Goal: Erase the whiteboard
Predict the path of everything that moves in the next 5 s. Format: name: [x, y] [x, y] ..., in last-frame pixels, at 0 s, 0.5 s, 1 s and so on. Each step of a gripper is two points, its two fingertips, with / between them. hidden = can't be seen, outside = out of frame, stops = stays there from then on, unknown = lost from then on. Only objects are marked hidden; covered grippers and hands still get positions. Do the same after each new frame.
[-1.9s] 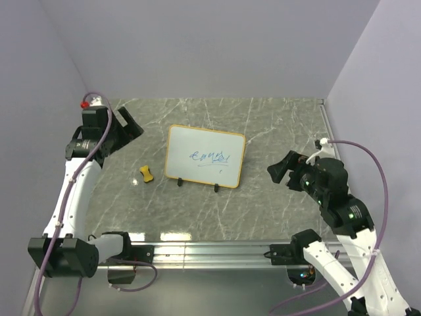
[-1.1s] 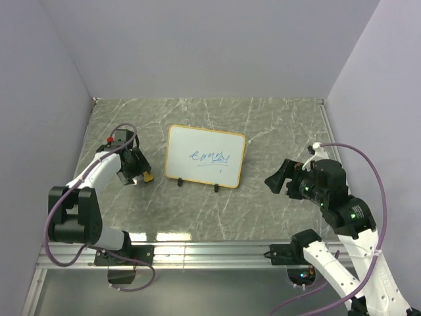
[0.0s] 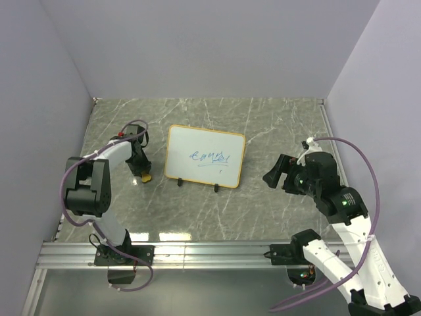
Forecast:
yellow bone-shaped eraser: [145, 174] [151, 170] [185, 156] [214, 163] [219, 160] [219, 160] [221, 162] [229, 167] [231, 166] [224, 164] [203, 159]
robot's left gripper: [142, 175]/[147, 173] [140, 168]/[145, 166] [179, 151]/[185, 150] [214, 159]/[220, 160] [218, 156]/[223, 157] [217, 156]/[223, 157] [219, 157]/[225, 158] [230, 163]/[235, 164] [231, 163]/[236, 164] [225, 158]/[230, 158] [194, 156]/[199, 156]
robot's right gripper: [264, 177]/[283, 181] [254, 171]/[272, 175] [240, 145]/[257, 150] [234, 138]/[248, 144] [233, 126]/[247, 132] [232, 134]/[242, 138] [234, 138]/[240, 141] [235, 140]/[239, 142] stops

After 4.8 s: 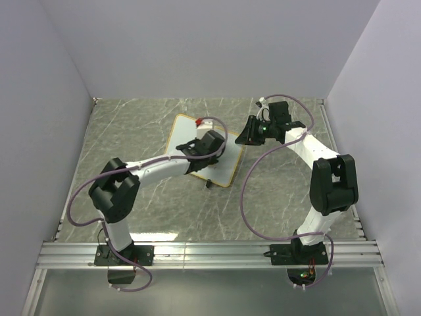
yellow bone-shaped eraser: [211, 160] [195, 161] [216, 170] [213, 170] [216, 167] [213, 161] [203, 154] [210, 147] [191, 146] [189, 142] [184, 145]
yellow-framed whiteboard: [203, 150] [203, 148] [203, 148] [204, 146] [204, 145] [204, 144] stops
robot's left gripper: [207, 156]/[212, 156] [187, 157]/[192, 156] [222, 170]/[227, 171] [203, 165]/[209, 165] [216, 164]/[221, 164] [206, 156]/[211, 156] [205, 150]/[210, 150] [206, 143]/[211, 142] [192, 145]/[197, 144] [208, 135]/[213, 134] [180, 143]/[184, 142]

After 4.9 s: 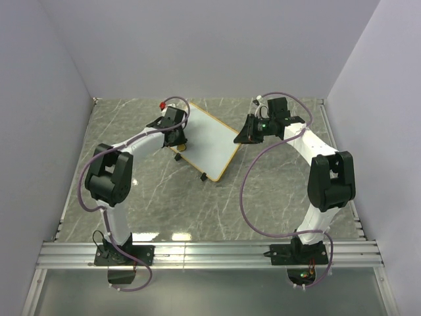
yellow bone-shaped eraser: [181, 145] [204, 141] [200, 134] [176, 139] [154, 166] [153, 176] stops
robot's left gripper: [179, 143]/[184, 142] [214, 139]/[219, 138] [204, 131]/[209, 131] [178, 131]/[183, 130] [145, 169]/[151, 167] [138, 175]/[159, 168] [126, 155]/[146, 145] [114, 156]/[136, 149] [119, 155]/[140, 150] [121, 153]/[142, 150] [121, 153]/[142, 149]
robot's right gripper: [235, 142]/[237, 142] [235, 141]/[236, 142] [235, 140]/[239, 142] [236, 135]/[251, 140] [250, 138]/[265, 144] [254, 160]/[269, 166] [265, 163]/[279, 169] [280, 160]/[296, 167] [282, 163]/[299, 168] [292, 159]/[307, 167] [298, 148]/[314, 161]

